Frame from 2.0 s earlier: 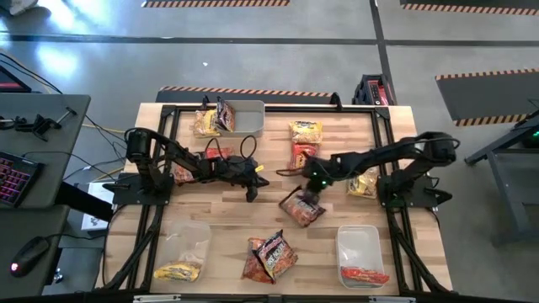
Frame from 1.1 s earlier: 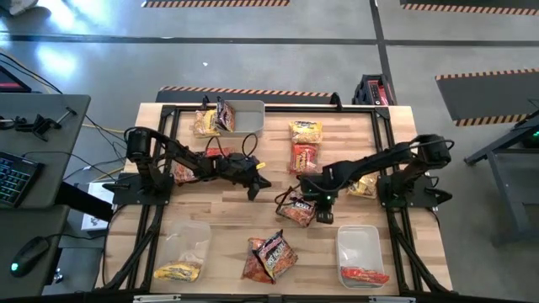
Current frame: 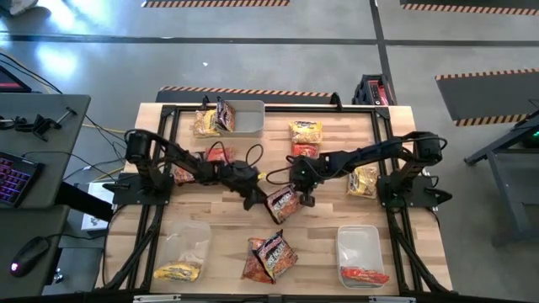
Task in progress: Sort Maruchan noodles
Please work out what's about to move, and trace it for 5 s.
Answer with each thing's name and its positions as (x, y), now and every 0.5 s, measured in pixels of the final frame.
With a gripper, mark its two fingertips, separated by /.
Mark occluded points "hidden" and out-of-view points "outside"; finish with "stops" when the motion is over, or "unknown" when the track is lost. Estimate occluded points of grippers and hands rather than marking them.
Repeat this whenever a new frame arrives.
black and orange noodle packet: (284, 204) (284, 204) (283, 202) (281, 198) (279, 194) (278, 196) (277, 203) (277, 209) stops
robot's left gripper: (267, 198)/(267, 203) (270, 199)/(270, 204) (271, 201)/(271, 201) (274, 194)/(274, 194) (275, 188)/(275, 188) (270, 173)/(270, 173) (273, 175)/(274, 182) (278, 190)/(276, 199) (274, 192)/(274, 195) (279, 194)/(277, 200) (279, 197)/(279, 199)
robot's right gripper: (294, 190)/(294, 190) (291, 190)/(291, 190) (297, 188)/(297, 184) (295, 188)/(295, 185) (295, 189)/(293, 182) (291, 185)/(289, 175) (289, 189)/(286, 178) (289, 189)/(286, 178) (296, 202)/(297, 193) stops

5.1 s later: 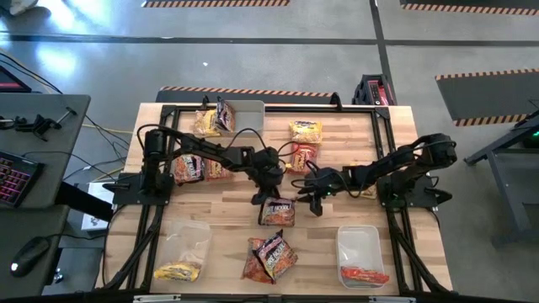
black and orange noodle packet: (277, 212) (277, 210) (276, 209) (275, 208) (273, 210) (270, 209) (268, 206) (262, 203) (256, 199) (254, 194) (253, 189)
robot's left gripper: (279, 198)/(279, 199) (279, 196)/(279, 196) (279, 194)/(279, 194) (279, 194)/(279, 194) (279, 194)/(279, 194) (279, 187)/(279, 187) (268, 190)/(267, 196) (265, 189)/(264, 197) (260, 187)/(258, 198) (252, 186)/(251, 196) (250, 184)/(250, 188)
robot's right gripper: (297, 200)/(297, 194) (298, 205)/(299, 200) (292, 204)/(295, 198) (285, 208)/(287, 201) (279, 207)/(280, 199) (278, 204)/(278, 201) (277, 200)/(276, 196) (270, 198)/(270, 194) (265, 197)/(264, 192) (261, 191)/(260, 186) (260, 186)/(260, 177)

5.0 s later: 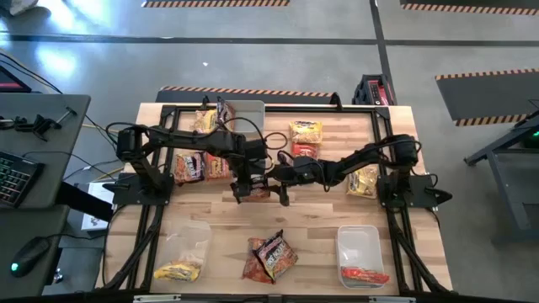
black and orange noodle packet: (253, 189) (248, 142) (233, 109) (226, 112) stops
robot's left gripper: (250, 184)/(250, 188) (246, 146)/(247, 149) (235, 103)/(238, 104) (227, 106)/(231, 107) (227, 109)/(231, 110) (225, 111)/(229, 112) (221, 109)/(230, 112) (216, 97)/(224, 103) (240, 113)/(241, 116) (237, 120)/(237, 120) (229, 119)/(229, 119)
robot's right gripper: (260, 186)/(260, 177) (280, 164)/(281, 157) (288, 158)/(288, 157) stops

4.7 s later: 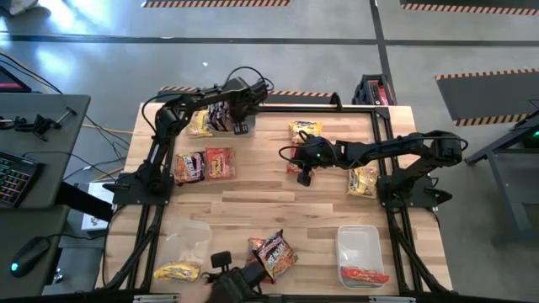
yellow noodle packet: (306, 132) (306, 132) (306, 132) (306, 132) (306, 132) (305, 134) (292, 154) (288, 156) (283, 162) (278, 171) (277, 172)
red noodle packet: (303, 157) (303, 157) (303, 157) (303, 157) (303, 157) (302, 160) (303, 178) (304, 181) (304, 183) stops
robot's left gripper: (234, 119)/(234, 119) (230, 116)/(230, 116) (256, 109)/(256, 109) (267, 132)/(267, 132) (265, 142)/(266, 142) (266, 142)/(266, 142) (265, 142)/(265, 142) (265, 144)/(265, 144) (265, 146)/(265, 146) (264, 158)/(265, 161) (261, 166)/(264, 170)
robot's right gripper: (290, 161)/(290, 161) (291, 162)/(291, 162) (290, 156)/(290, 156) (296, 145)/(296, 145) (306, 124)/(306, 124) (301, 136)/(301, 136) (290, 157)/(290, 157) (294, 149)/(294, 149) (289, 149)/(289, 149) (276, 162)/(276, 162) (276, 162)/(276, 162)

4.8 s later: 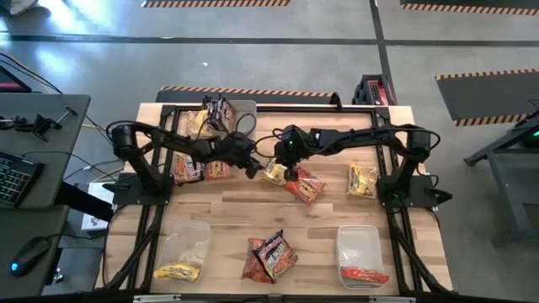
yellow noodle packet: (277, 172) (278, 171) (278, 171) (280, 169) (284, 165) (288, 161) (286, 160) (283, 162) stops
robot's left gripper: (260, 164)/(263, 168) (260, 169)/(263, 172) (265, 172)/(267, 174) (271, 173)/(271, 173) (277, 168)/(277, 168) (283, 165)/(283, 165) (283, 169)/(283, 169) (269, 181)/(269, 183) (261, 171)/(263, 178) (269, 175)/(271, 181) (277, 181)/(277, 181)
robot's right gripper: (275, 162)/(275, 162) (276, 164)/(276, 164) (278, 168)/(278, 167) (281, 180)/(284, 169) (279, 175)/(288, 162) (279, 173)/(291, 164) (279, 170)/(291, 163) (285, 186)/(287, 178) (289, 178)/(291, 170) (286, 183)/(287, 175) (287, 183)/(290, 174)

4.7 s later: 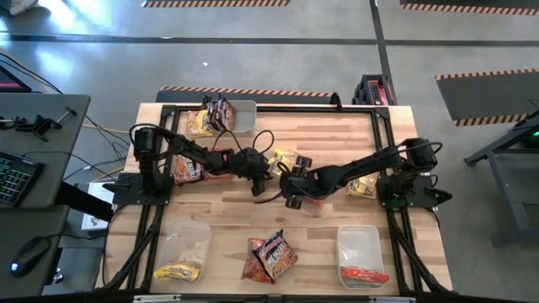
yellow noodle packet: (283, 163) (282, 165) (282, 167) (281, 168) (276, 168) (259, 170) (256, 170) (255, 173) (239, 195) (212, 230) (191, 261)
robot's left gripper: (272, 177)/(272, 178) (280, 180)/(280, 180) (281, 179)/(281, 179) (281, 180)/(281, 180) (273, 169)/(273, 173) (261, 165)/(260, 177) (257, 166)/(256, 179) (255, 176)/(254, 180) (236, 188)/(235, 193) (208, 227)/(206, 233) (186, 253)/(184, 259)
robot's right gripper: (286, 183)/(288, 175) (286, 185)/(291, 171) (287, 178)/(292, 162) (286, 174)/(288, 167) (284, 173)/(286, 168) (267, 176)/(268, 170) (260, 178)/(261, 172) (258, 180)/(259, 173) (266, 178)/(267, 169) (271, 171)/(272, 165) (271, 165)/(272, 161)

